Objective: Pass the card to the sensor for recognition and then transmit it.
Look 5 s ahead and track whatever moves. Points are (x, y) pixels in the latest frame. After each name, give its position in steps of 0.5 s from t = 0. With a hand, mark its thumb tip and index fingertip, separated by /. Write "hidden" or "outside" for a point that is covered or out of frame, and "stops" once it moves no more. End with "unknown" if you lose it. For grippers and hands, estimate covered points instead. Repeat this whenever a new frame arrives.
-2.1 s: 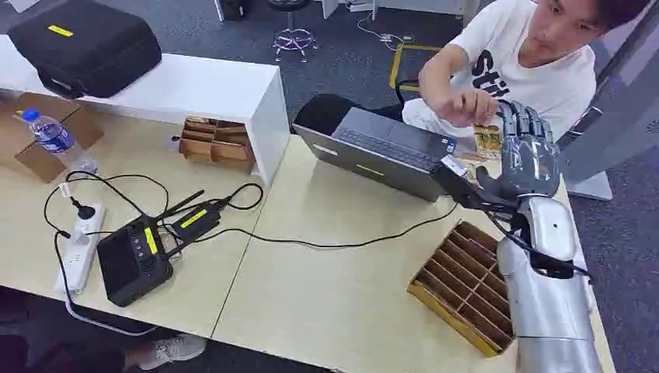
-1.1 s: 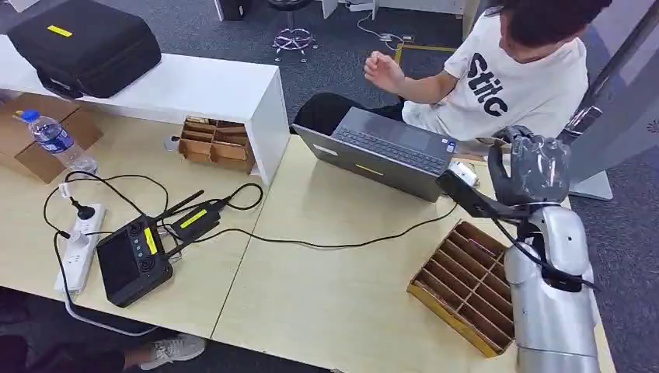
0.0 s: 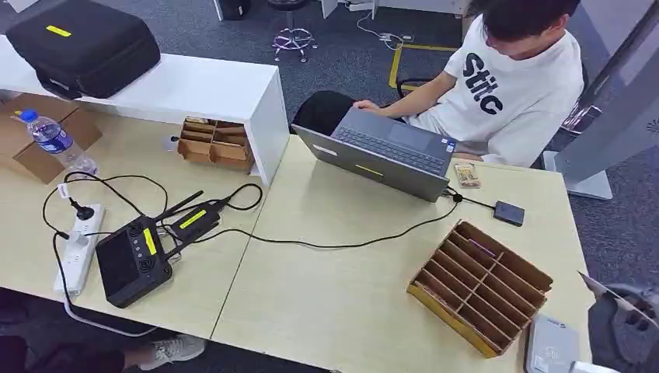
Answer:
yellow printed card: (604, 292) (614, 304) (585, 319) (557, 333) (528, 348) (525, 333) (522, 318) (519, 271) (516, 176) (509, 125) (501, 128)
cardboard divider box: (479, 289) (479, 289) (477, 287) (475, 286) (474, 284) (466, 278) (458, 272) (453, 268) stops
right robot hand: (604, 298)/(608, 287) (616, 308)/(621, 300) (587, 324)/(592, 313) (557, 340)/(563, 326) (528, 355)/(533, 339) (523, 338)/(529, 324) (519, 321)/(524, 309) (516, 276)/(524, 263) (518, 189)/(530, 171) (506, 140)/(517, 115) (499, 142)/(509, 119)
human hand on the left: (364, 104)/(354, 106) (370, 107)/(360, 109) (377, 105)/(368, 111) (384, 104)/(376, 112) (391, 102)/(384, 113) (391, 103)/(384, 114) (391, 104)/(383, 114) (390, 101)/(384, 111) (390, 94)/(387, 104) (452, 111)/(442, 138) (472, 123)/(484, 123)

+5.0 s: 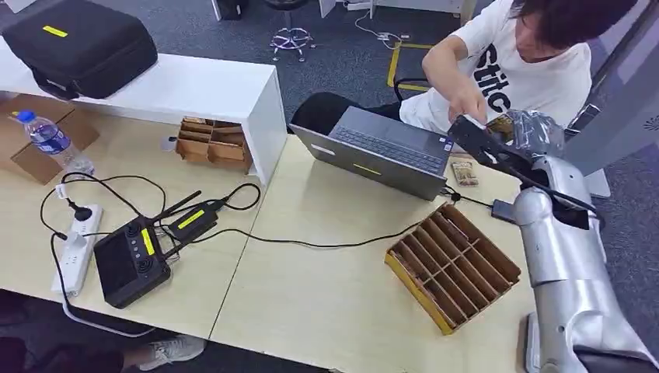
yellow printed card: (501, 128) (486, 124) (470, 173) hidden hidden hidden (492, 184) (525, 200) hidden hidden hidden
cardboard divider box: (453, 268) (453, 268) (453, 268) (454, 274) (459, 287) (465, 295) (468, 300) stops
right robot hand: (499, 142)/(509, 119) (484, 149)/(491, 113) (465, 239)/(530, 166) (480, 285)/(550, 215) (490, 319)/(565, 252) (488, 320)/(558, 252) (475, 318)/(534, 250) (454, 302)/(495, 235) (448, 278)/(474, 213) (450, 280)/(473, 215) (454, 282)/(477, 218)
human hand on the left: (472, 123)/(484, 123) (471, 127)/(478, 123) (461, 158)/(470, 165) (452, 189)/(457, 200) (448, 218)/(450, 235) (457, 185)/(460, 201) (476, 178)/(487, 190) (489, 222)/(511, 224) (478, 254)/(497, 257) (481, 175)/(491, 188) (415, 84)/(416, 96)

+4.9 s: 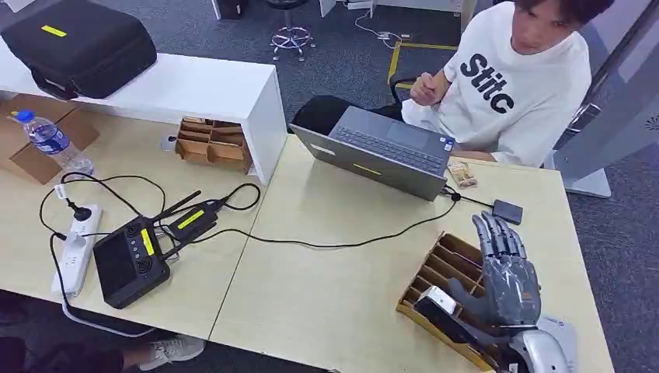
right robot hand: (452, 281)/(476, 217) (462, 283)/(481, 220) (466, 284)/(486, 221) (468, 283)/(489, 221) (468, 282)/(489, 219) (465, 276)/(487, 214) (462, 271)/(485, 208) (459, 266)/(483, 203) (459, 266)/(483, 204) (462, 258)/(476, 213) (473, 246)/(468, 240)
human hand on the left: (426, 79)/(431, 94) (379, 97)/(369, 103) (374, 99)/(363, 106) (373, 101)/(362, 107) (373, 101)/(363, 107) (373, 98)/(363, 104) (373, 96)/(363, 102) (373, 94)/(364, 99) (375, 91)/(366, 95) (373, 97)/(362, 103) (372, 105)/(361, 109)

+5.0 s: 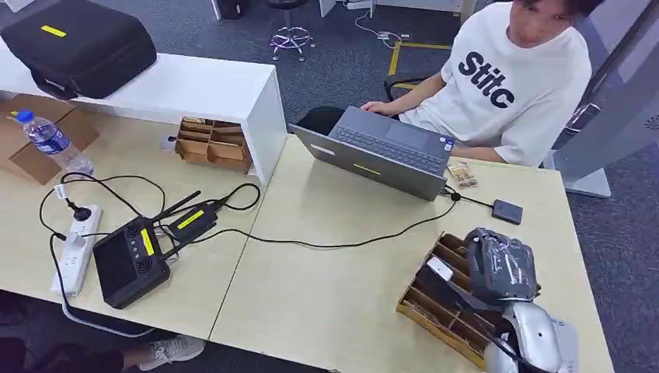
cardboard divider box: (468, 300) (468, 300) (468, 302) (465, 308) (467, 306) (473, 296) (480, 286) stops
right robot hand: (473, 246)/(468, 240) (474, 244)/(470, 240) (467, 251)/(481, 205) (466, 256)/(493, 196) (476, 245)/(513, 184) (490, 234)/(542, 173) (504, 224)/(571, 162) (479, 251)/(533, 187) (451, 263)/(490, 199) (439, 267)/(471, 205) (441, 263)/(473, 202)
human hand on the left: (372, 105)/(361, 109) (372, 105)/(361, 109) (371, 103)/(360, 108) (388, 107)/(383, 112) (457, 129)/(470, 135) (450, 173)/(459, 184) (444, 217)/(448, 233) (498, 241)/(510, 258) (483, 171)/(495, 181) (431, 119)/(433, 126) (386, 98)/(377, 106)

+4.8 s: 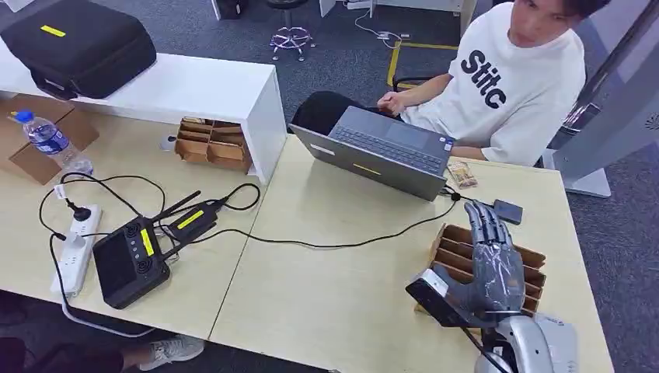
right robot hand: (438, 268)/(468, 205) (445, 254)/(480, 197) (460, 259)/(499, 201) (471, 260)/(510, 202) (462, 253)/(496, 195) (459, 253)/(493, 195) (461, 254)/(495, 194) (467, 257)/(499, 195) (472, 258)/(503, 197) (477, 250)/(497, 211) (482, 240)/(490, 227)

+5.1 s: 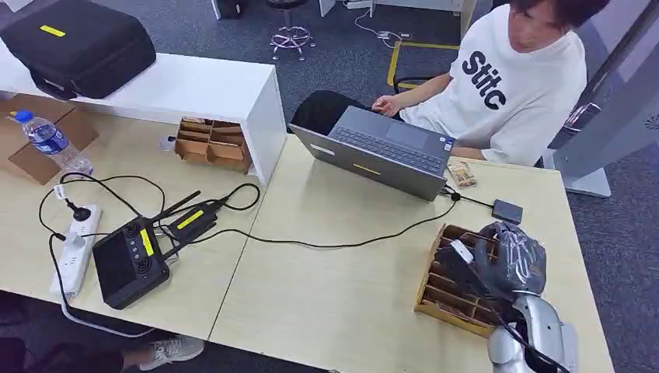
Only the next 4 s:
yellow printed card: hidden hidden hidden (497, 203) (497, 184) (476, 176) (470, 169) (466, 178) (466, 178)
right robot hand: (483, 238)/(488, 230) (483, 238)/(488, 229) (483, 238)/(488, 229) (499, 212)/(504, 202) (502, 186)/(506, 176) (481, 190)/(484, 177) (467, 204)/(483, 161) (480, 206)/(511, 155) outside
human hand on the left: (383, 100)/(373, 108) (389, 83)/(379, 92) (435, 92)/(438, 106) (448, 147)/(460, 160) (480, 166)/(481, 183) (470, 167)/(468, 182) (460, 159)/(468, 168) (454, 170)/(461, 183) (464, 183)/(478, 198)

